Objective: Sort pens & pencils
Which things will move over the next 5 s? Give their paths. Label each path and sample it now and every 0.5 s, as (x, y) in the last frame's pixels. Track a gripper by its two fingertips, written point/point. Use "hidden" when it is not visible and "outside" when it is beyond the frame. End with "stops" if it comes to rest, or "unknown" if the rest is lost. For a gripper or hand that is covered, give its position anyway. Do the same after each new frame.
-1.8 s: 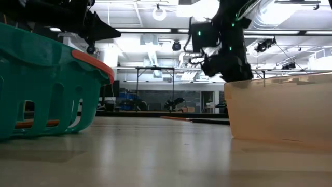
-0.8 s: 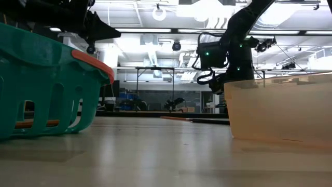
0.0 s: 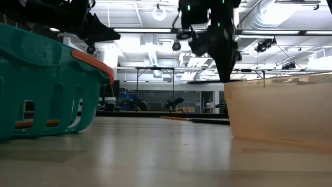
black pen: (215, 82) (254, 75) hidden hidden hidden hidden hidden hidden hidden hidden hidden
black pen: (210, 121) (210, 121) (210, 121) (210, 121) (210, 121) (210, 121) (210, 121) (210, 121) (211, 121) (214, 115) (219, 105)
robot's right gripper: (226, 81)/(226, 81) (258, 69)/(258, 69) (331, 84)/(331, 84) outside outside (242, 82)/(245, 83) (214, 102)/(217, 102) (210, 117)/(213, 116) (211, 121)/(215, 121) (214, 124)/(216, 124) (217, 110)/(218, 110)

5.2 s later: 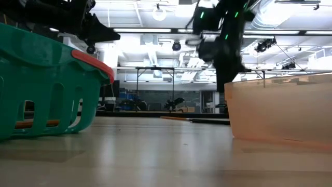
black pen: (223, 90) (270, 49) hidden hidden hidden hidden hidden hidden hidden hidden hidden
black pen: (216, 122) (216, 122) (216, 122) (216, 122) (216, 122) (216, 122) (216, 122) (216, 122) (216, 122) (214, 106) (221, 79)
robot's right gripper: (221, 92)/(221, 92) (257, 54)/(257, 55) outside outside outside (254, 70)/(257, 72) (226, 88)/(229, 90) (219, 118)/(223, 119) (224, 126)/(225, 126) (222, 110)/(222, 110) (229, 76)/(229, 76)

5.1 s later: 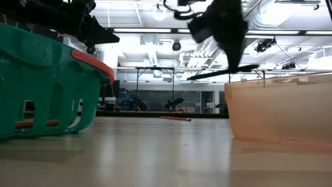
orange pencil: (175, 118) (175, 118) (175, 118) (175, 118) (175, 118) (175, 118) (175, 118) (175, 118) (175, 118) (177, 118) (169, 96)
robot's left gripper: (120, 40)/(120, 40) (121, 37)/(121, 37) (121, 35)/(121, 35) (121, 36)/(121, 35) (121, 36)/(121, 36) (121, 36)/(121, 36) (120, 40)/(120, 40) (119, 45)/(119, 45) (118, 47)/(118, 47) (118, 48)/(118, 48) (116, 51)/(117, 50)
robot's right gripper: (235, 72)/(235, 72) (303, 63)/(303, 63) outside outside outside (229, 77)/(233, 80) (187, 104)/(191, 105) (176, 112)/(179, 111) (182, 120)/(184, 120) (184, 118)/(184, 118) (178, 96)/(178, 96)

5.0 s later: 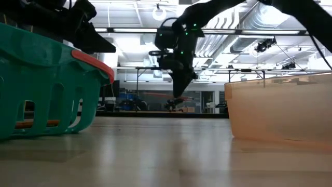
orange pencil: (169, 96) (160, 83) (154, 61) (149, 38) (145, 21) (145, 20) (144, 20) (144, 21) (143, 24) (136, 28) (115, 25)
robot's left gripper: (116, 51)/(117, 50) (118, 46)/(119, 44) (122, 31)/(123, 27) (137, 14)/(136, 7) (143, 8)/outside (154, 3)/outside outside (155, 0)/outside (156, 4)/(156, 3) (154, 20)/(154, 20) (142, 28)/(142, 28)
robot's right gripper: (178, 96)/(178, 96) (167, 87)/(167, 87) (154, 56)/(154, 56) (146, 31)/(146, 31) (146, 28)/(146, 28) (146, 29)/(146, 29) (146, 29)/(146, 29) (145, 31)/(147, 33) (146, 35)/(148, 41) (165, 47)/(166, 52) (181, 66)/(183, 67)

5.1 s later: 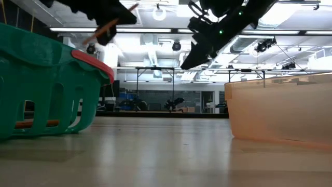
orange pencil: (110, 24) (52, 16) (34, 22) (50, 18) (64, 5) (53, 11) hidden (22, 44) (18, 108) (14, 116) (10, 125)
green plastic basket: (48, 84) (48, 84) (48, 84) (48, 84) (48, 84) (48, 84) (47, 84) (43, 83) (38, 84) stops
robot's left gripper: (140, 25)/(140, 24) (108, 29)/(108, 29) (84, 50)/(84, 49) (90, 41)/(90, 41) outside (97, 37)/(97, 37) (61, 64)/(61, 63) (30, 80)/(30, 79) (29, 91)/(28, 87) (34, 61)/(31, 54) (88, 49)/(87, 46)
robot's right gripper: (182, 67)/(185, 68) (186, 69)/(190, 67) (183, 67)/(187, 65) (176, 60)/(179, 61) (169, 40)/(168, 44) (172, 48)/(171, 52) (173, 50)/(172, 53) (172, 49)/(172, 53) (172, 49)/(172, 52) (173, 52)/(173, 55) (180, 59)/(180, 63)

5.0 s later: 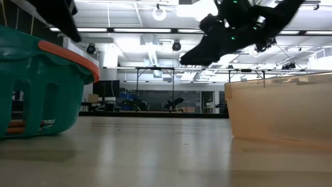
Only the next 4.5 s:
robot's left gripper: (88, 49)/(87, 46) (109, 22)/(109, 20) (99, 10)/(99, 8) (96, 15)/(96, 12) outside outside (98, 23)/(97, 20) (93, 35)/(92, 33) (89, 46)/(89, 43) (89, 46)/(89, 43)
robot's right gripper: (180, 59)/(180, 63) (211, 39)/(207, 45) (235, 37)/(232, 44) (245, 31)/(242, 39) (258, 22)/(254, 29) (259, 16)/(257, 23) (255, 27)/(254, 33) (252, 39)/(251, 45) (252, 42)/(251, 48) (252, 43)/(251, 48)

